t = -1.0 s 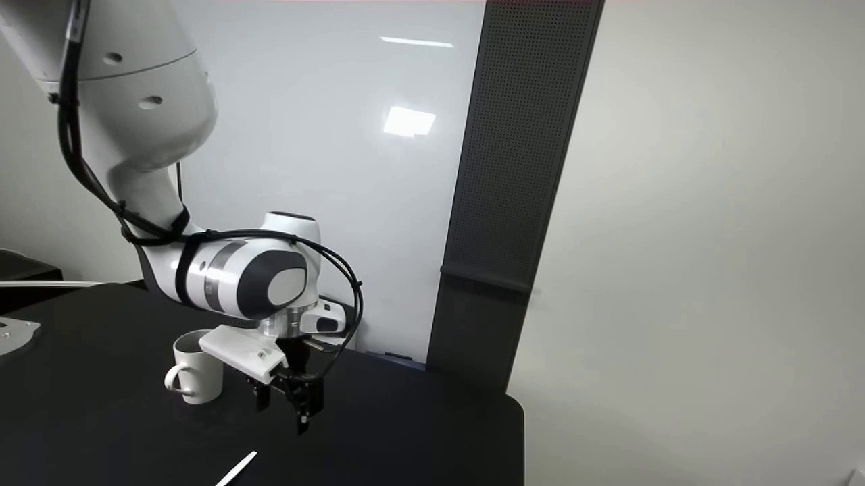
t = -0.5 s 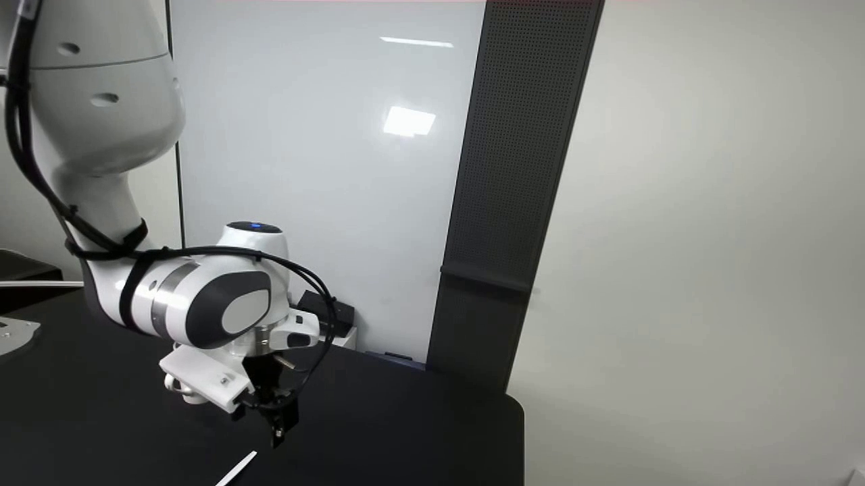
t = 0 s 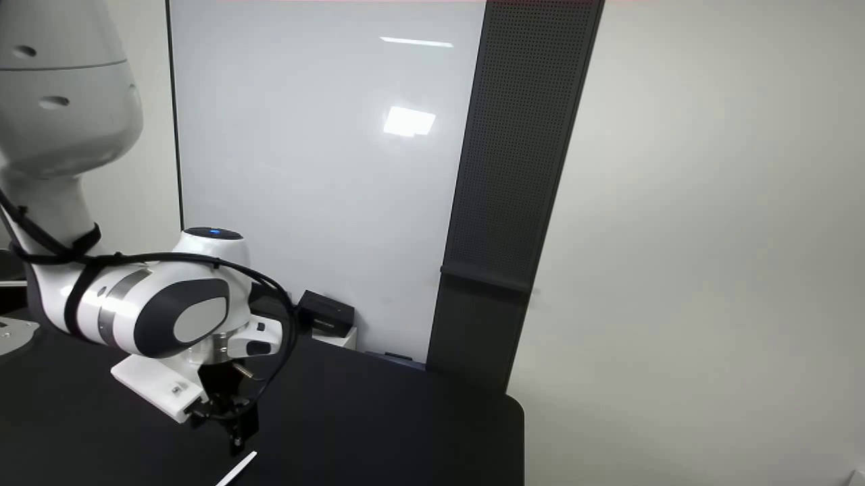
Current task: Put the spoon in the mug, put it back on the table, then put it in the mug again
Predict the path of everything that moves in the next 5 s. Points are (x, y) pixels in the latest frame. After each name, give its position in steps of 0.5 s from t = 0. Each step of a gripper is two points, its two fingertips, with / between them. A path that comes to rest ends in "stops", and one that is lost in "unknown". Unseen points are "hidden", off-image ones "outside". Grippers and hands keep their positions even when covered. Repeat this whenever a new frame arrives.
white plastic spoon: (222, 482) (222, 482) (222, 482) (222, 482) (222, 482) (222, 482) (220, 482) (214, 480) (205, 463) (198, 427) (200, 388)
gripper: (236, 450)/(201, 426) (237, 451)/(202, 427) (236, 453)/(201, 429) (231, 468)/(194, 444) (228, 483)/(191, 460) outside/(192, 467) outside/(195, 476) (220, 482)/(209, 476) (216, 469)/(211, 466) (209, 426)/(205, 422) (208, 388)/(205, 384)

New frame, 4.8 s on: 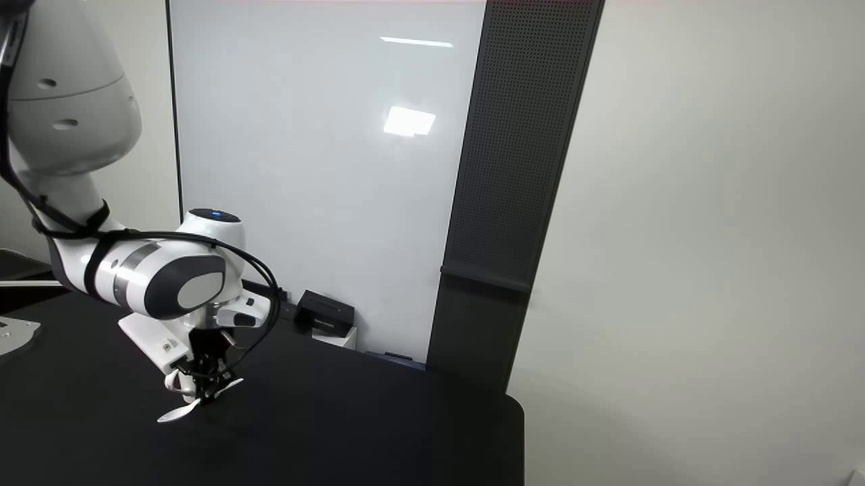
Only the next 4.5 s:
white plastic spoon: (197, 401) (205, 369) (219, 339) (214, 329) (209, 319) (213, 322) (208, 344) (197, 367) stops
gripper: (207, 402)/(204, 398) (215, 371)/(212, 368) (225, 342)/(221, 339) (222, 323)/(218, 320) (215, 314)/(211, 312) (218, 319)/(214, 317) (226, 324)/(216, 317) (236, 321)/(214, 307) (238, 320)/(212, 309) (217, 328)/(181, 326)

